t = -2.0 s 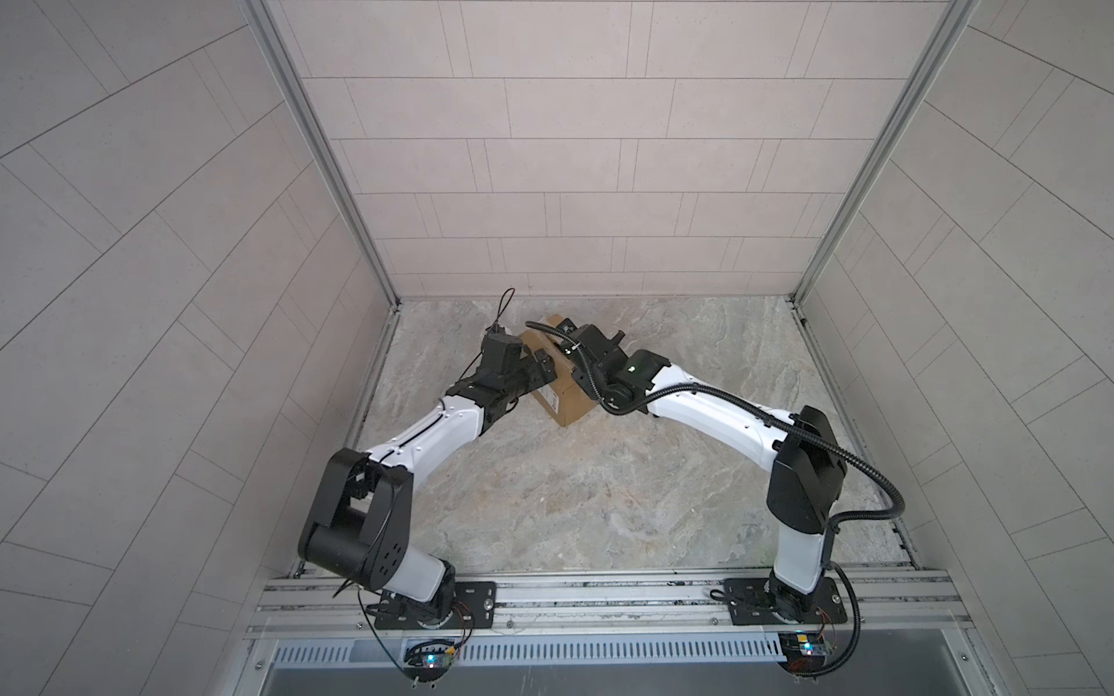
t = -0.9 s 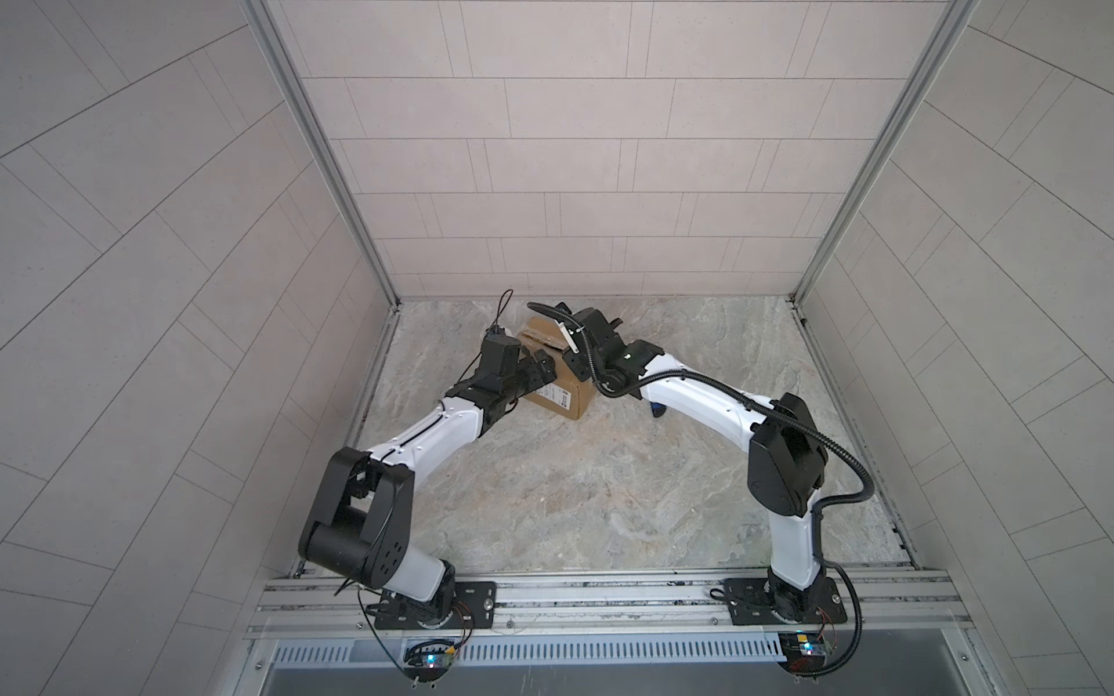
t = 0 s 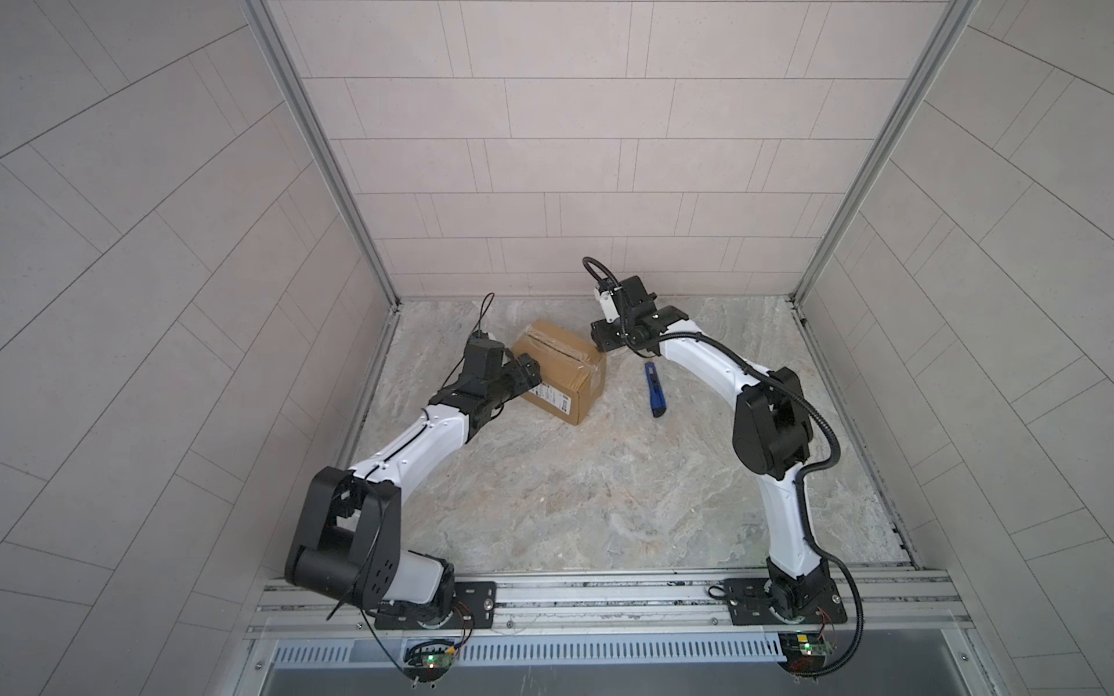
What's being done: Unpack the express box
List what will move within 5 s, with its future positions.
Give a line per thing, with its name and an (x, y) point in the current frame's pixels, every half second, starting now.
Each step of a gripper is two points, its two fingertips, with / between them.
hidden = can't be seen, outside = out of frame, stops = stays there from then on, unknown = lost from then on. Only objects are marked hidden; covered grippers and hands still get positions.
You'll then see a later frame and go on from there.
right gripper: (595, 346)/(601, 336) (618, 385)/(618, 367) (582, 378)/(585, 364) (547, 371)/(553, 361) (530, 373)/(537, 363) (527, 373)/(534, 362) (553, 371)/(558, 358) (586, 370)/(587, 354) (618, 369)/(616, 350) (569, 371)/(571, 357) (573, 372)/(573, 358)

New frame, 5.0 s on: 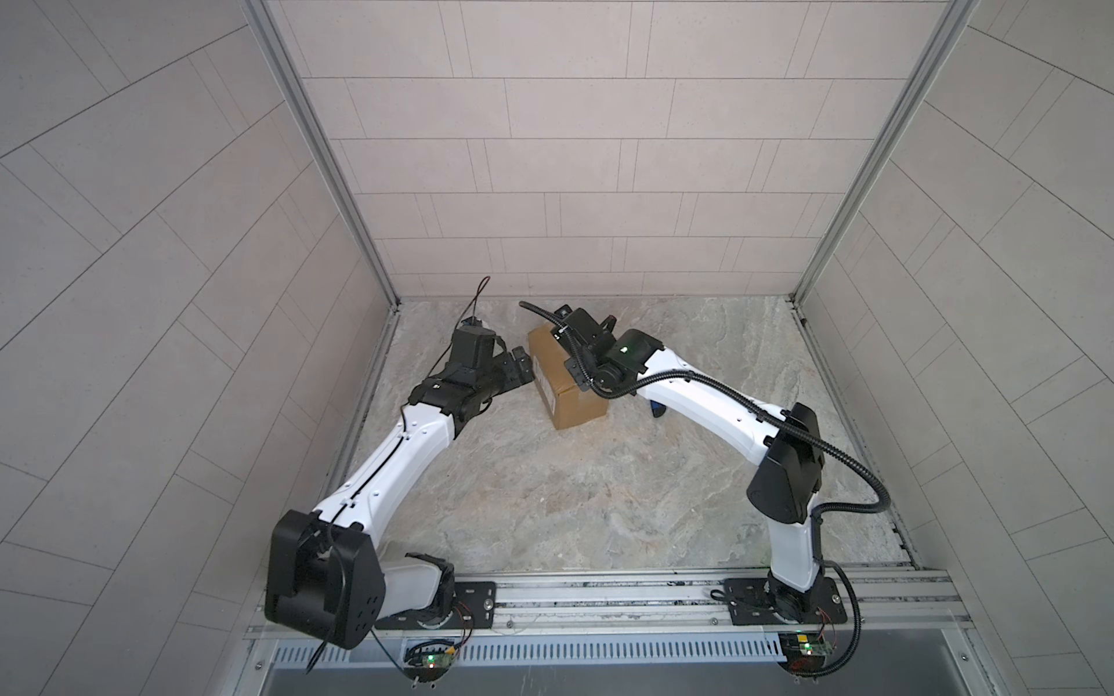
left gripper: (526, 351)/(534, 374) (555, 339)/(560, 364) (558, 352)/(564, 376) (561, 359)/(566, 382) (561, 358)/(567, 380) (558, 353)/(564, 375) (567, 351)/(570, 371) (584, 353)/(583, 369) (592, 360)/(588, 373) stops
right gripper: (573, 372)/(573, 358) (602, 369)/(601, 351) (597, 373)/(594, 358) (591, 374)/(589, 360) (596, 367)/(594, 353) (617, 359)/(615, 344) (625, 368)/(623, 350) (622, 389)/(620, 369) (621, 399)/(620, 375) stops

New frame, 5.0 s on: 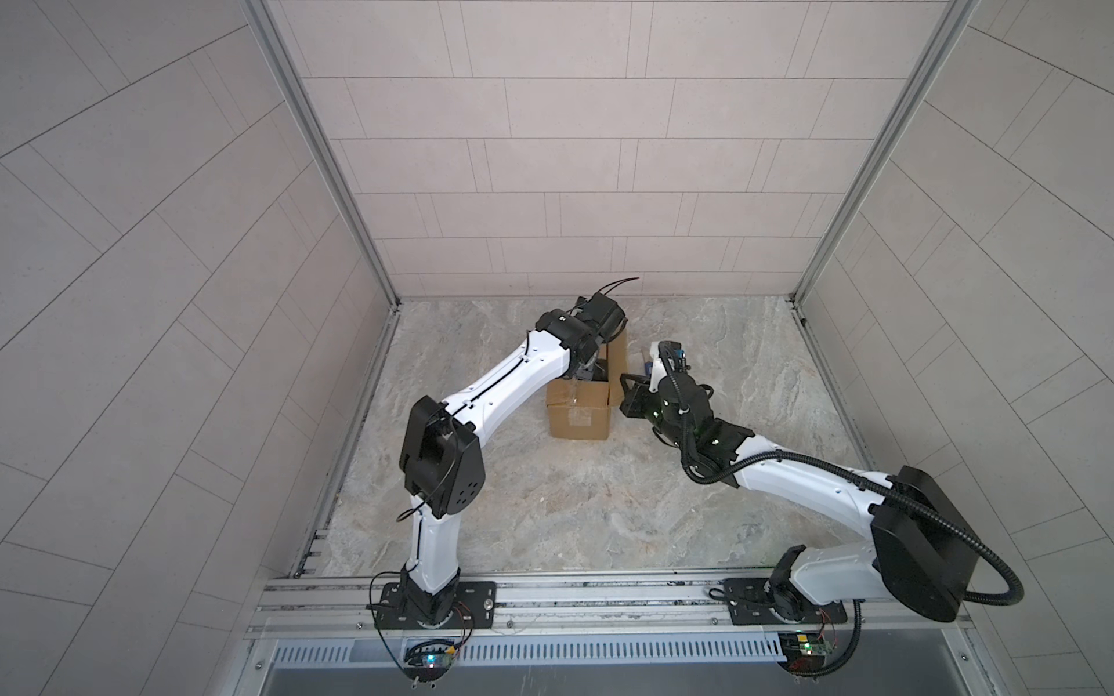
left gripper: (594, 362)/(587, 376) (574, 353)/(569, 369) (555, 350)/(554, 370) (549, 348)/(549, 371) (551, 348)/(551, 371) (552, 350)/(552, 371) (560, 353)/(557, 373) stops
right gripper: (621, 402)/(621, 378) (623, 404)/(623, 379) (633, 400)/(631, 376) (628, 387)/(628, 364) (615, 354)/(612, 330) (594, 359)/(592, 338) (596, 390)/(597, 372) (594, 391)/(596, 372) (586, 388)/(589, 369) stops

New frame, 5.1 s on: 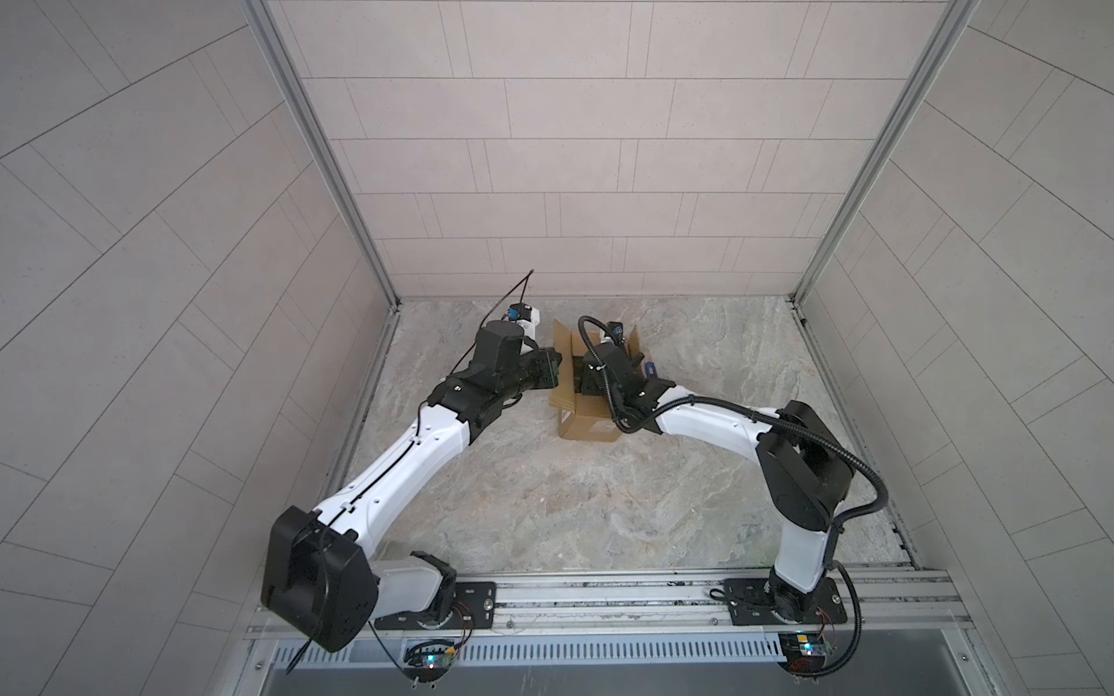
brown cardboard box: (594, 385) (598, 379) (589, 382) (580, 386) (559, 375) (556, 372) (558, 372) (550, 372) stops
brown item in clear plastic bag: (595, 378) (597, 370) (584, 353) (578, 336) (671, 326) (661, 367) (626, 397) (615, 400) stops
left gripper: (562, 355)/(560, 378) (557, 353)/(557, 375) (549, 355)/(551, 376) (543, 357)/(545, 378) (530, 345)/(530, 365) (527, 340)/(527, 360) (528, 338)/(528, 358) (533, 326)/(535, 356) (418, 347)/(477, 346) (409, 401)/(462, 390) (419, 389)/(468, 381)
right gripper: (580, 383)/(583, 364) (582, 376)/(585, 357) (577, 362)/(580, 337) (583, 339)/(581, 308) (664, 338)/(668, 301) (647, 369)/(652, 342) (615, 382)/(623, 362) (628, 345)/(668, 340) (708, 389)/(771, 385) (719, 403)/(778, 401) (715, 390)/(771, 388)

